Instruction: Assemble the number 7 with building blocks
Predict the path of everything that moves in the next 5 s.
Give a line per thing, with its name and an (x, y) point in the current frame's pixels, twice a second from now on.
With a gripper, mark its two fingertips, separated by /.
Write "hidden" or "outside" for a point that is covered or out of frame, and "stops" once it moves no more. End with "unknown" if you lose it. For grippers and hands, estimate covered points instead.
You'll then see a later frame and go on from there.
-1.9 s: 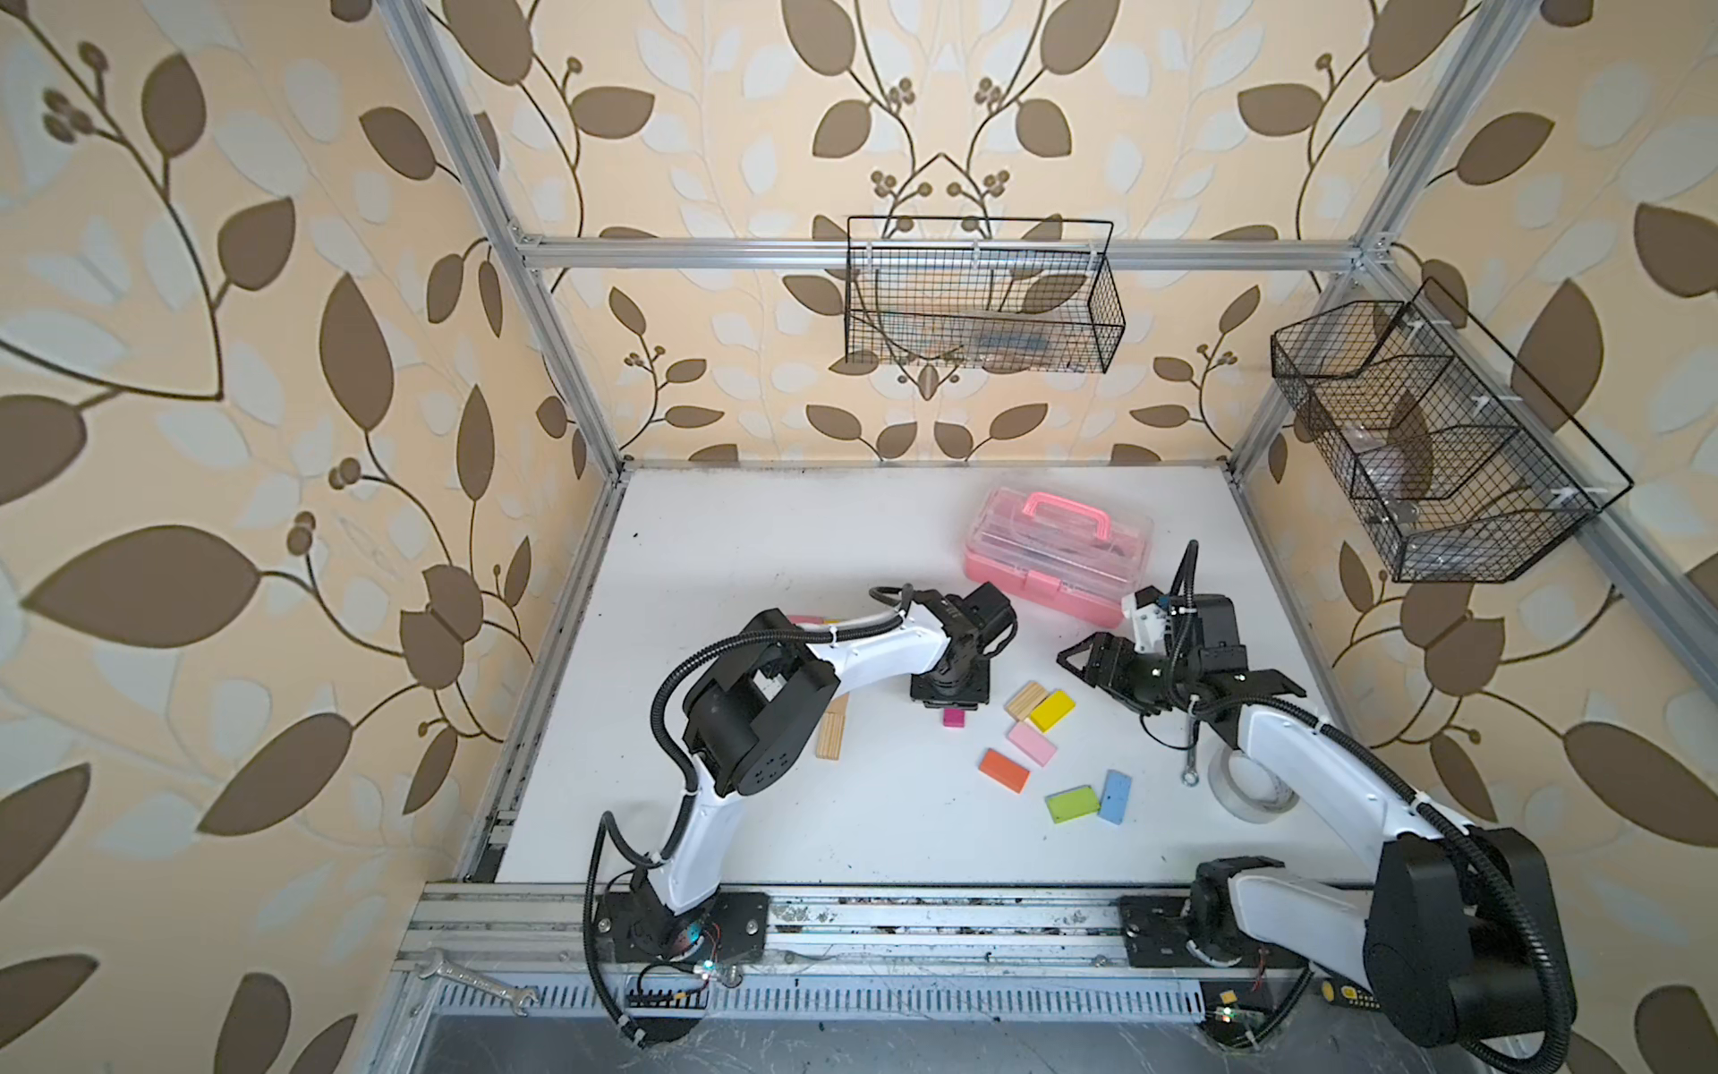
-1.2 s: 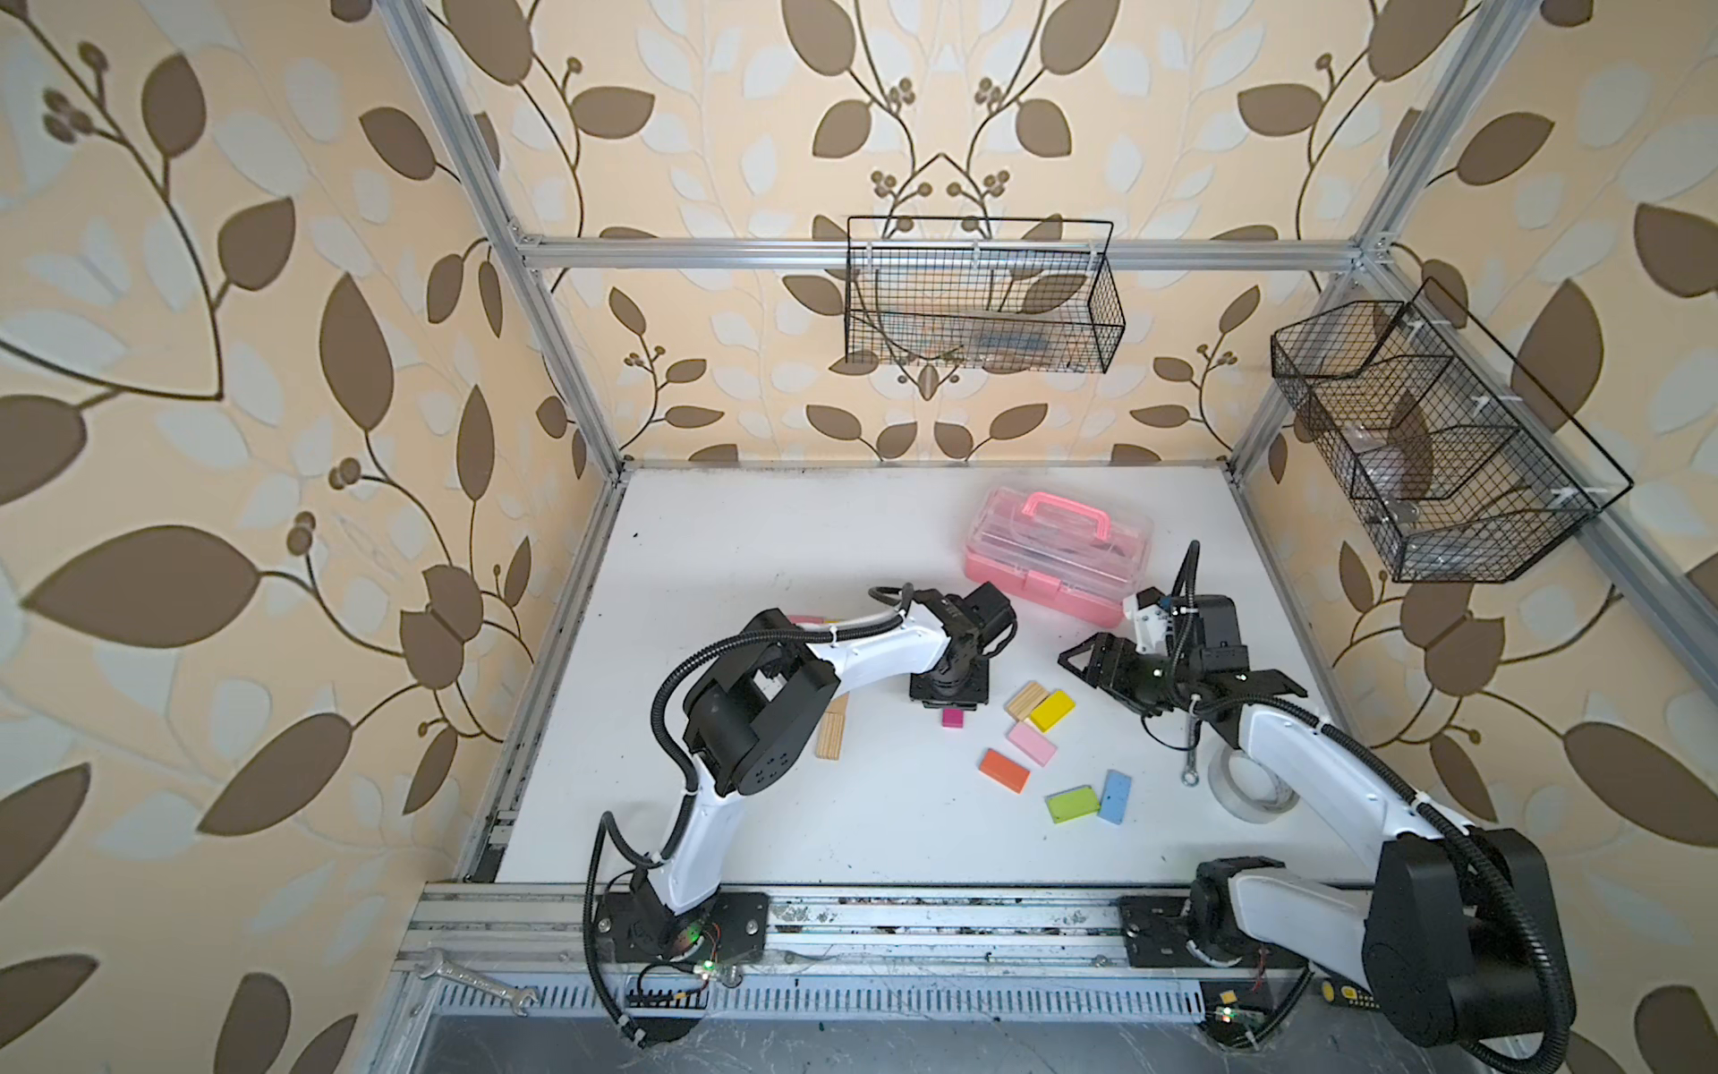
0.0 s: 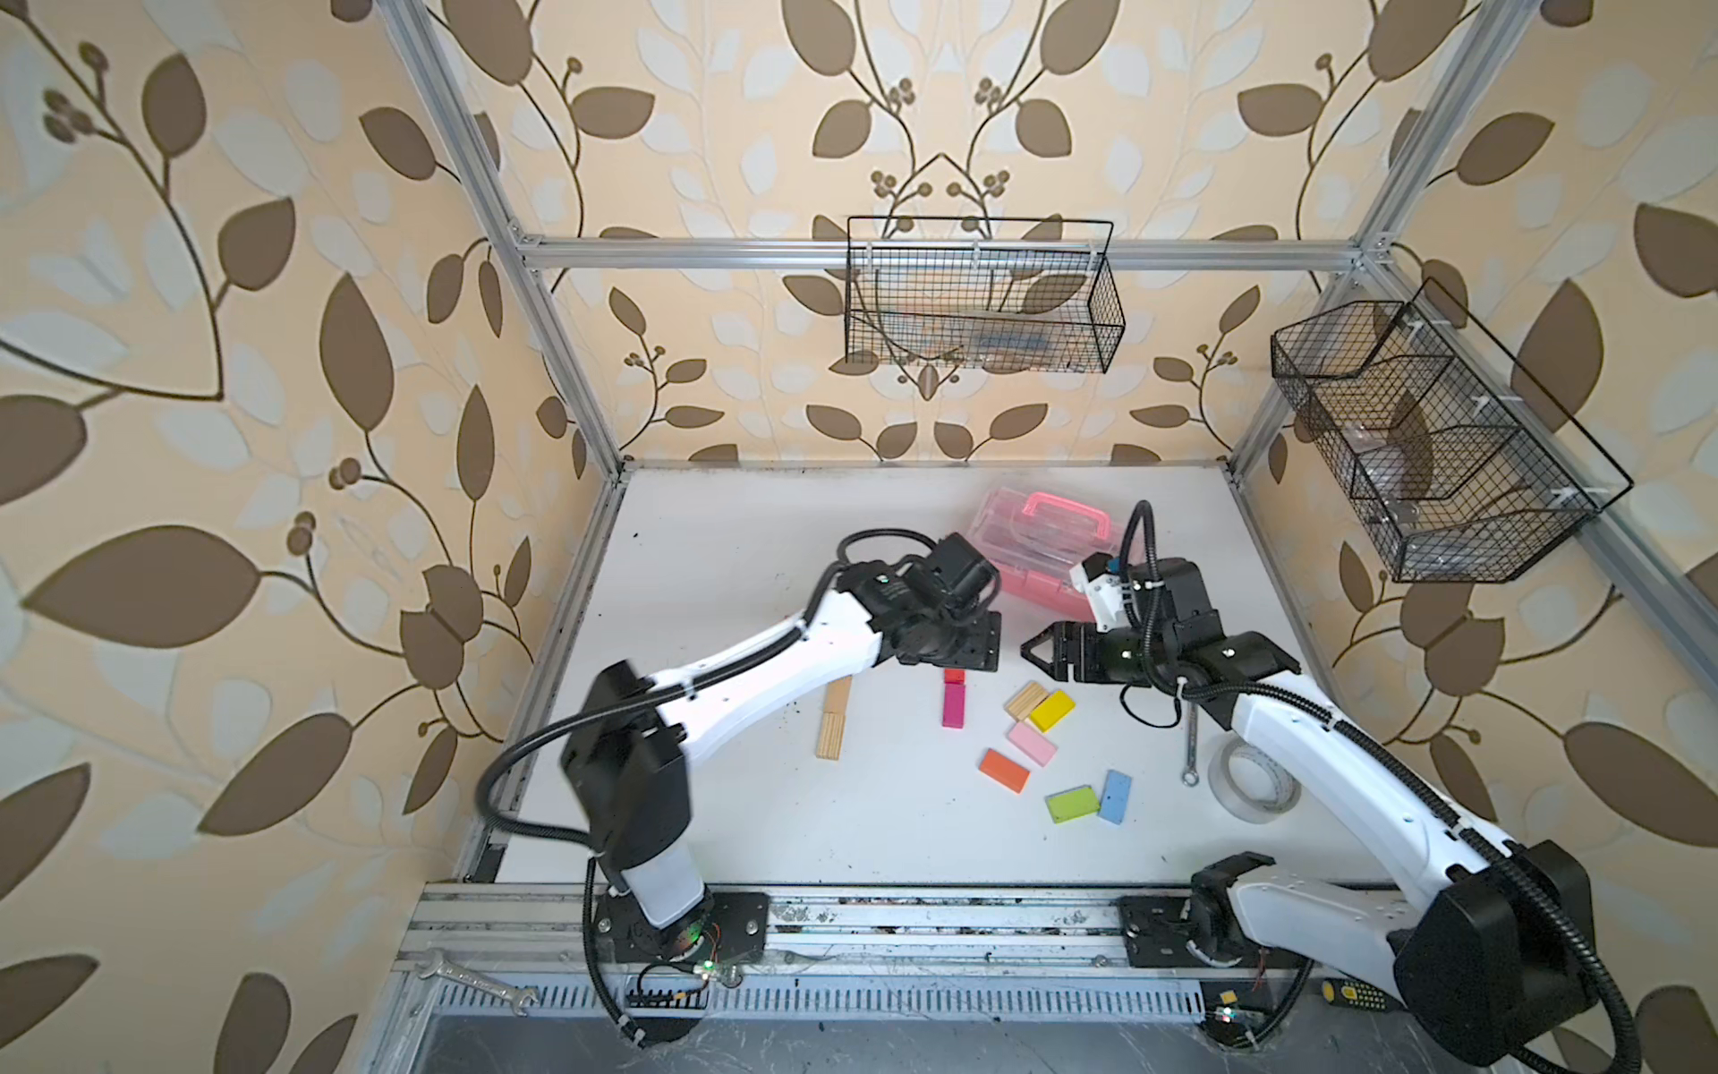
orange block: (1004, 771) (1004, 771) (1004, 771) (1004, 771) (1004, 771) (1004, 771) (1004, 771) (1007, 781) (996, 760) (961, 760) (959, 758)
robot's left gripper: (936, 644)/(992, 647) (766, 649)/(820, 633) (754, 683)/(812, 678) stops
robot's right gripper: (1023, 651)/(1062, 653) (977, 746)/(1018, 721) (955, 737)/(998, 711) (953, 729)/(991, 707) (953, 722)/(989, 702) (955, 730)/(994, 702) (975, 782)/(1008, 755) (993, 782)/(1007, 772) (982, 752)/(999, 750) (950, 753)/(967, 753) (946, 747)/(963, 748)

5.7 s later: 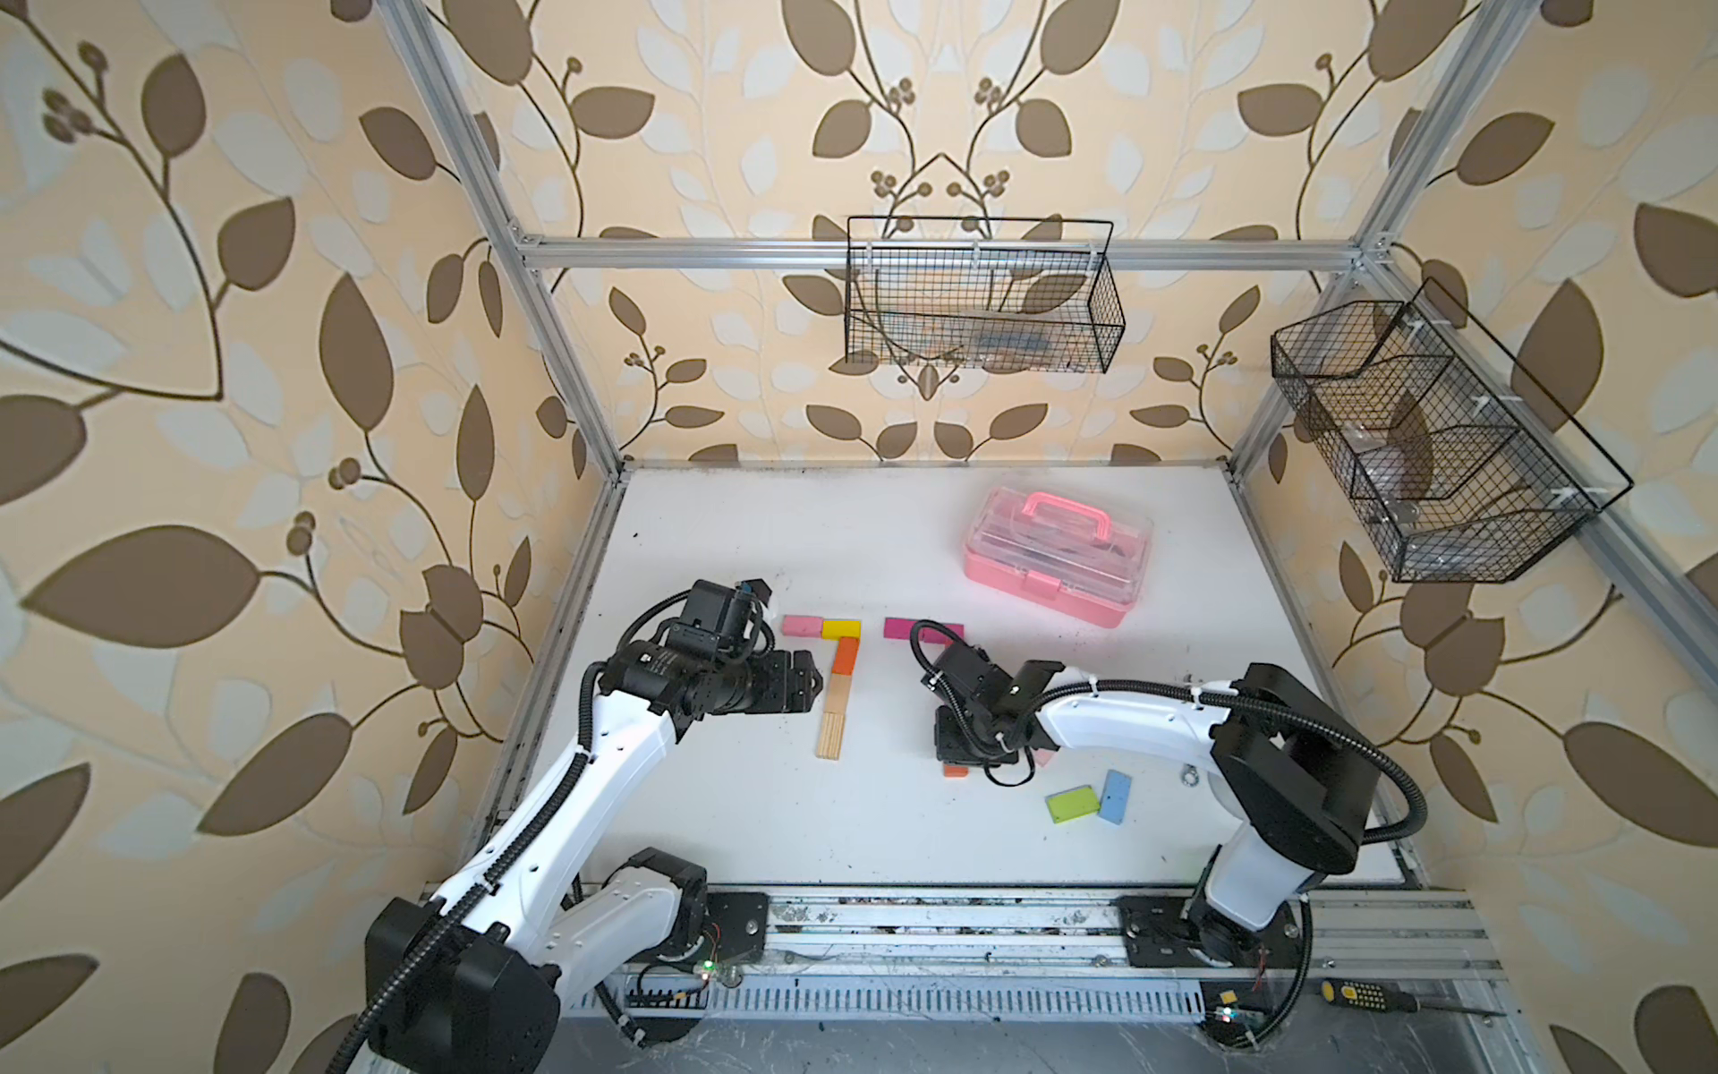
robot's left gripper: (761, 687)/(819, 684) (761, 687)/(819, 684) (761, 687)/(819, 684) (765, 687)/(823, 684) (768, 685)/(825, 684) (768, 685)/(826, 684) (776, 687)/(832, 686) (890, 761)/(945, 748) (928, 781)/(973, 740) (950, 777)/(987, 730) (965, 771)/(996, 721)
robot's right gripper: (944, 749)/(962, 751) (937, 742)/(966, 746) (935, 736)/(968, 742) (938, 729)/(972, 734) (943, 728)/(970, 732) (934, 724)/(972, 729) (947, 704)/(988, 714) (982, 721)/(1018, 742) (973, 730)/(1006, 751) (1021, 700)/(1049, 725) (1057, 701)/(1083, 730)

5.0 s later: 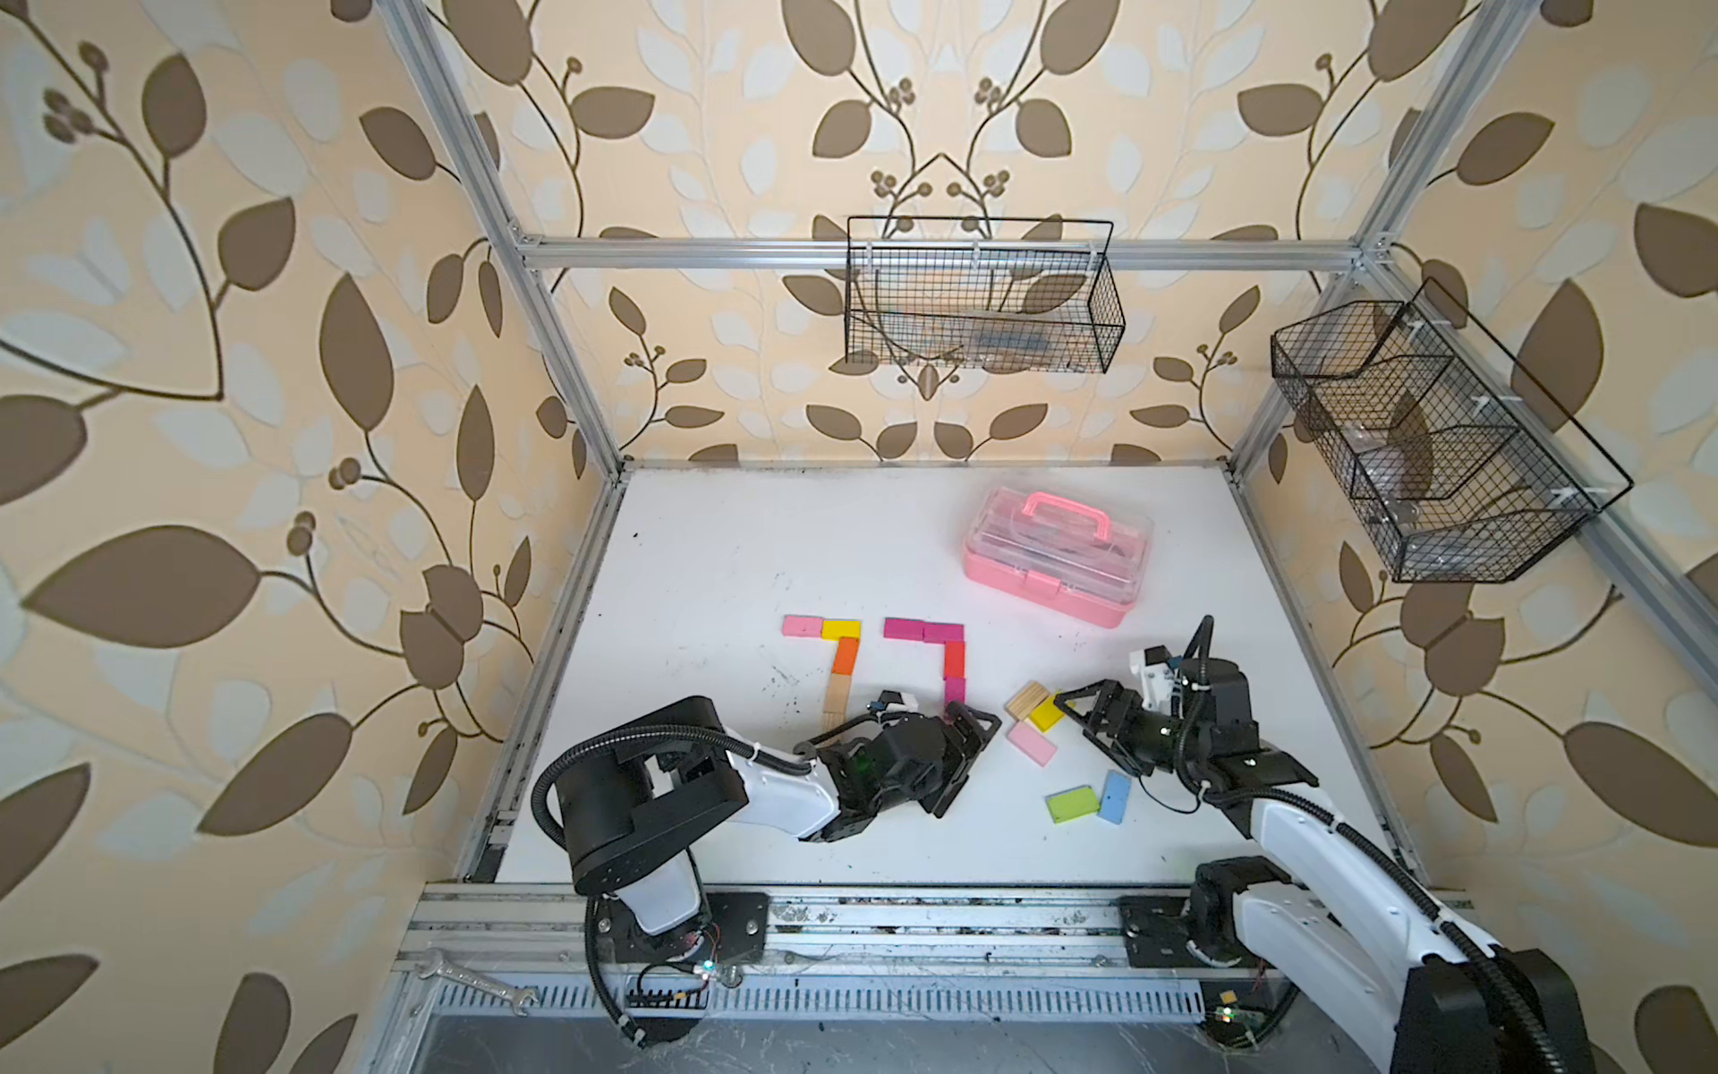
robot's left gripper: (965, 771)/(996, 721) (965, 772)/(995, 721) (953, 771)/(983, 720) (949, 764)/(978, 713) (948, 768)/(982, 718) (817, 643)/(884, 616) (701, 681)/(773, 670) stops
robot's right gripper: (1057, 701)/(1083, 730) (1056, 703)/(1082, 732) (1056, 703)/(1082, 732) (1056, 706)/(1082, 735) (1053, 713)/(1085, 740) (1049, 707)/(1096, 724) (1040, 702)/(1085, 717) (1039, 695)/(1083, 708) (1061, 712)/(1099, 724) (1070, 722)/(1075, 723) (1039, 635)/(1050, 629)

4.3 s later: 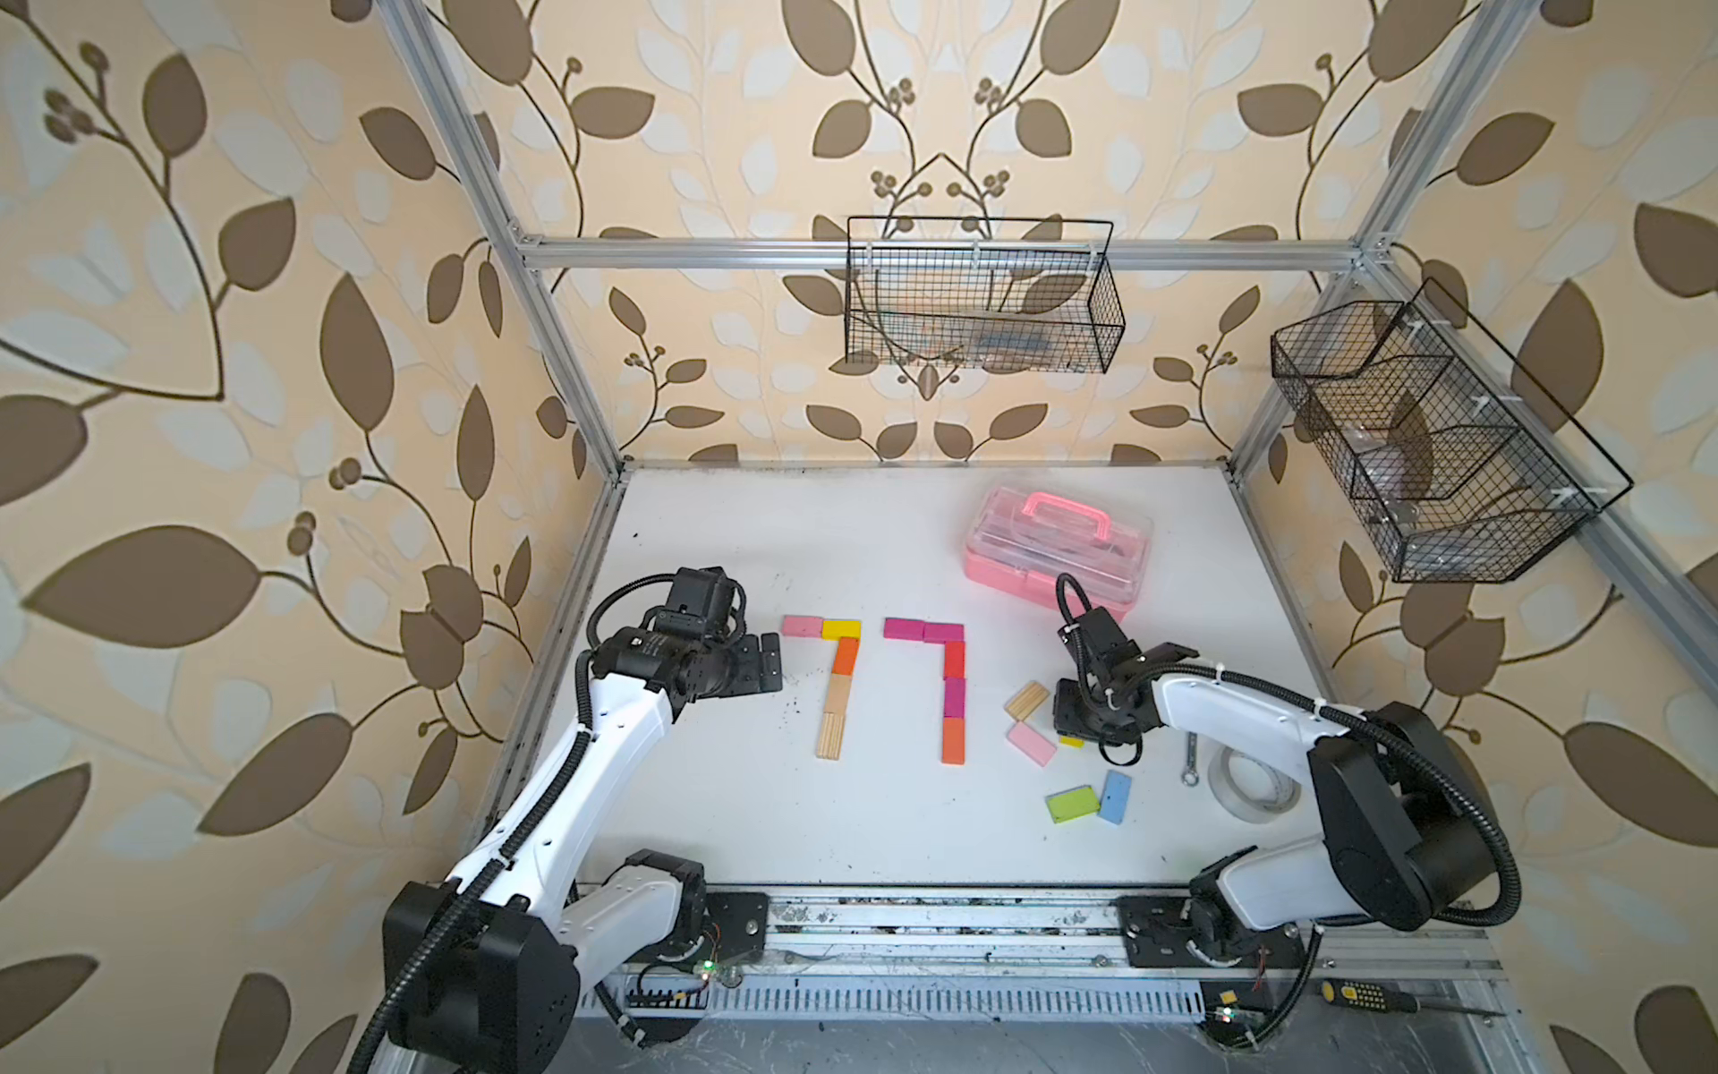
yellow block: (1074, 728) hidden hidden (1007, 639) stops
robot's left gripper: (703, 674)/(774, 665) (704, 674)/(776, 665) (703, 669)/(775, 660) (703, 669)/(775, 660) (703, 669)/(775, 660) (703, 669)/(775, 660) (703, 669)/(775, 660) (702, 668)/(774, 659) (707, 669)/(778, 660) (785, 682)/(845, 690) (880, 670)/(913, 734)
robot's right gripper: (1059, 723)/(1084, 728) (1071, 684)/(1083, 684) (1000, 626)/(1005, 614) (1011, 645)/(1011, 632) (1008, 645)/(1008, 633) (1005, 651)/(1006, 621) (1002, 613)/(1022, 549) (1064, 556)/(1123, 550) (1090, 696)/(1155, 728) (1105, 765)/(1157, 792) (1100, 774)/(1145, 797)

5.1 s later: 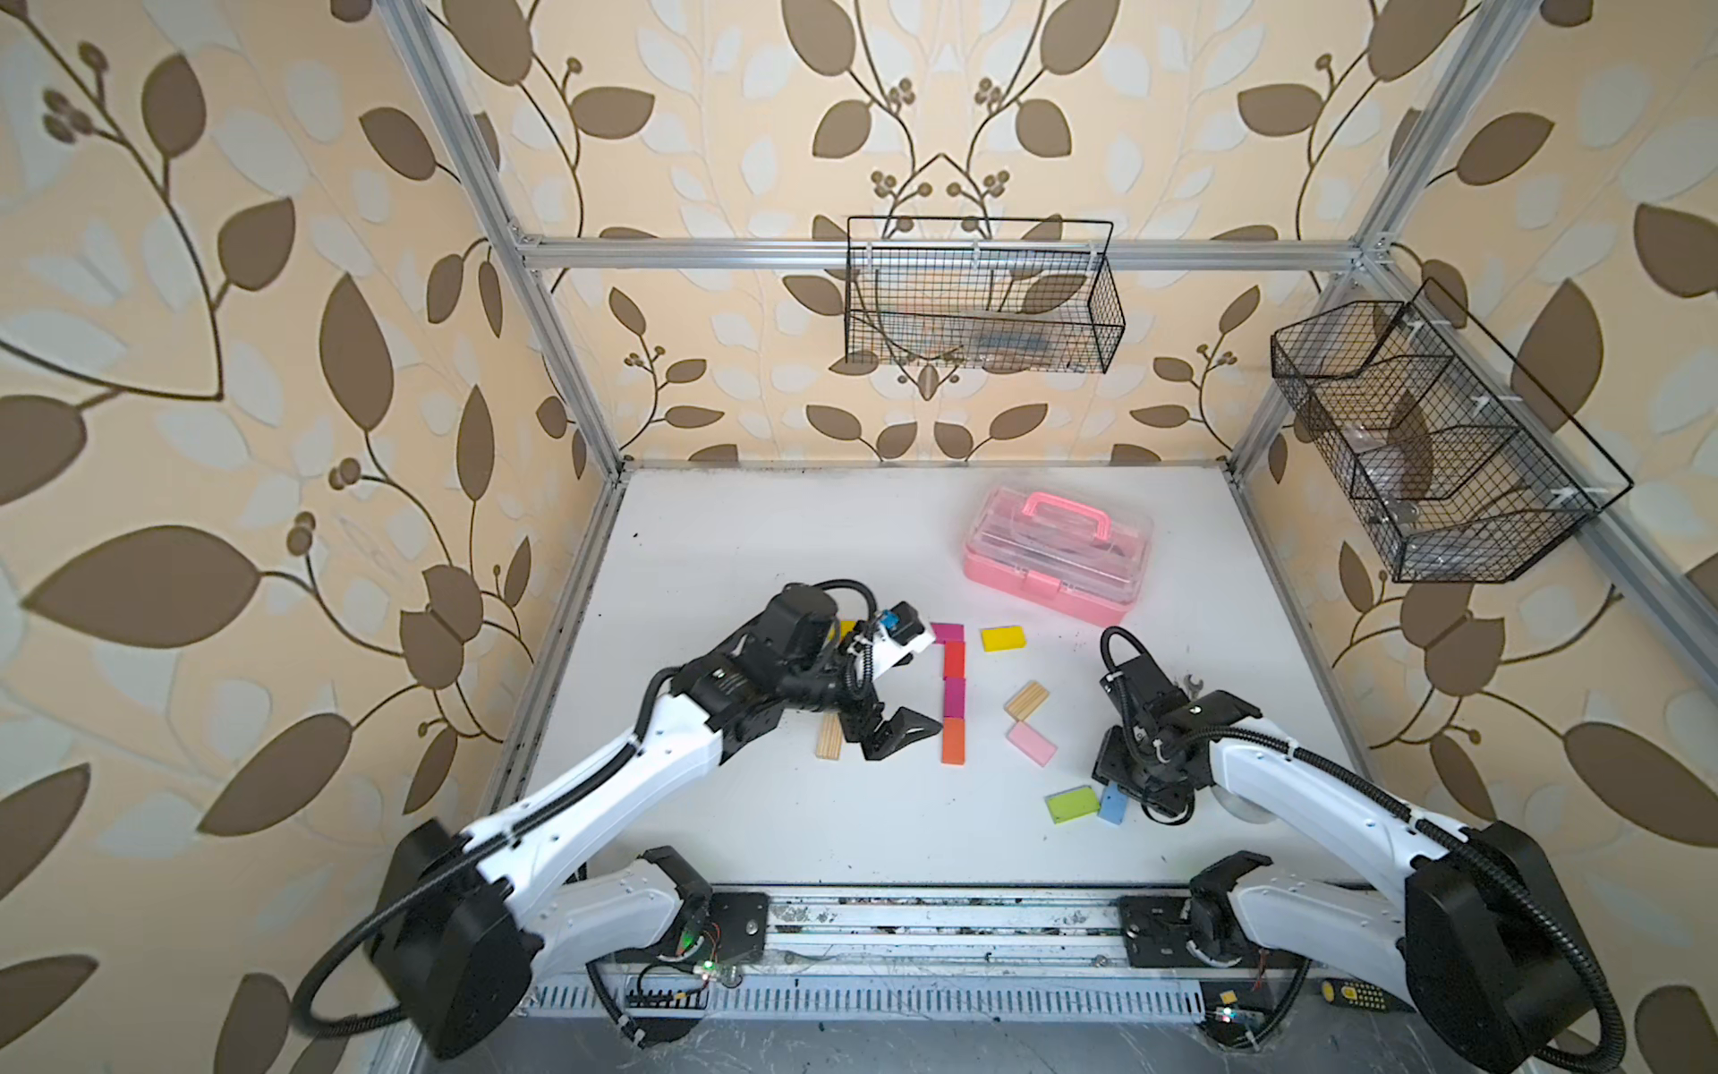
blue block: (1114, 795) (1114, 795) (1122, 776) hidden hidden hidden (1061, 629) (1054, 632) (1047, 636) stops
robot's left gripper: (910, 661)/(937, 727) (926, 673)/(947, 740) (925, 668)/(948, 733) (954, 630)/(978, 690) (955, 640)/(978, 699) stops
robot's right gripper: (1100, 775)/(1142, 796) (1104, 785)/(1128, 796) (1112, 763)/(1130, 769) (1073, 638)/(1085, 627) (1060, 668)/(1060, 652) (1057, 638)/(1054, 622) (1048, 624)/(1044, 610) (1039, 635)/(1035, 621) (1033, 638)/(1029, 624) (1030, 646)/(1026, 632) (1030, 665)/(1023, 624)

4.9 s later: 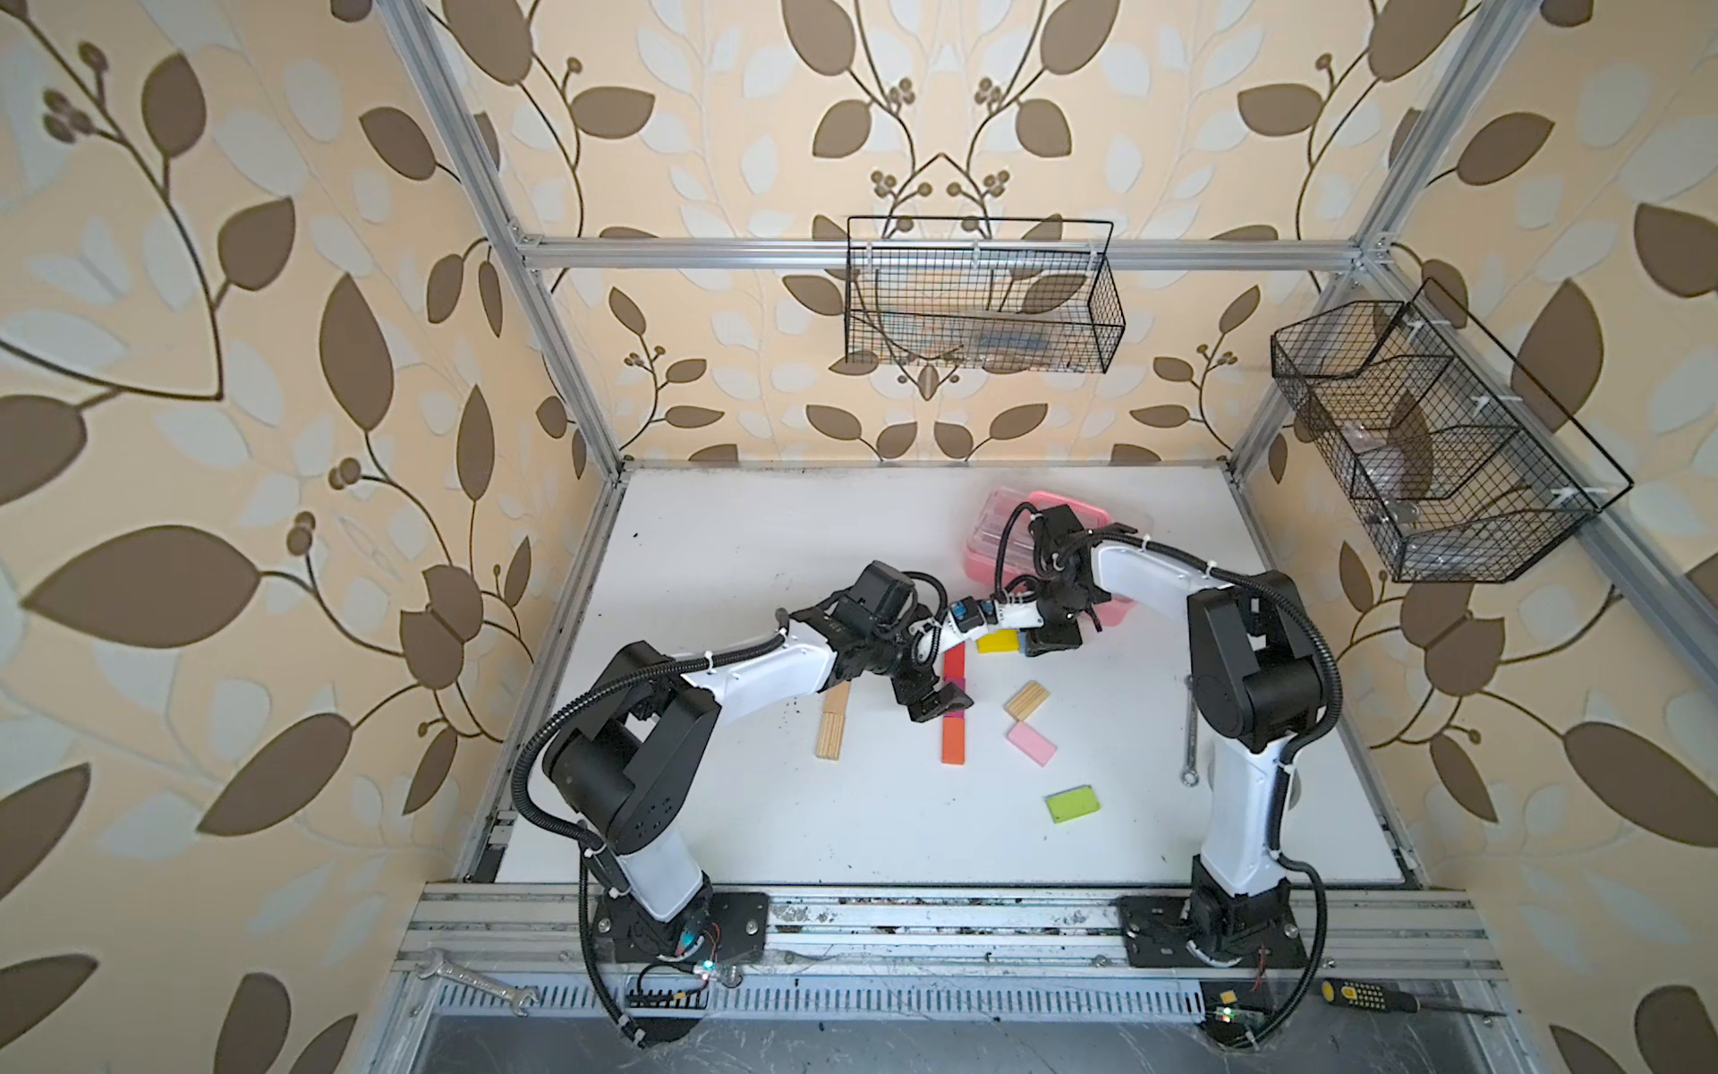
light pink block: (1031, 741) (1031, 741) (1031, 741) (1031, 741) hidden hidden hidden (1082, 685) (1070, 678) (1058, 671) (1058, 671)
robot's left gripper: (949, 644)/(970, 704) (949, 644)/(970, 703) (944, 619)/(978, 675) (904, 690)/(959, 700) (891, 733)/(950, 733) (895, 730)/(952, 729) (916, 724)/(973, 753) (964, 688)/(996, 755) (990, 683)/(1016, 750) stops
robot's right gripper: (1029, 655)/(1024, 631) (1033, 654)/(1030, 595) (1015, 573)/(1067, 534) (1002, 695)/(1060, 691) (1012, 755)/(1065, 739) (1020, 753)/(1035, 748) (1077, 688)/(1092, 689) (1084, 692)/(1099, 693) (1057, 681)/(1071, 681) (1052, 674)/(1066, 673) (1041, 670)/(1072, 670)

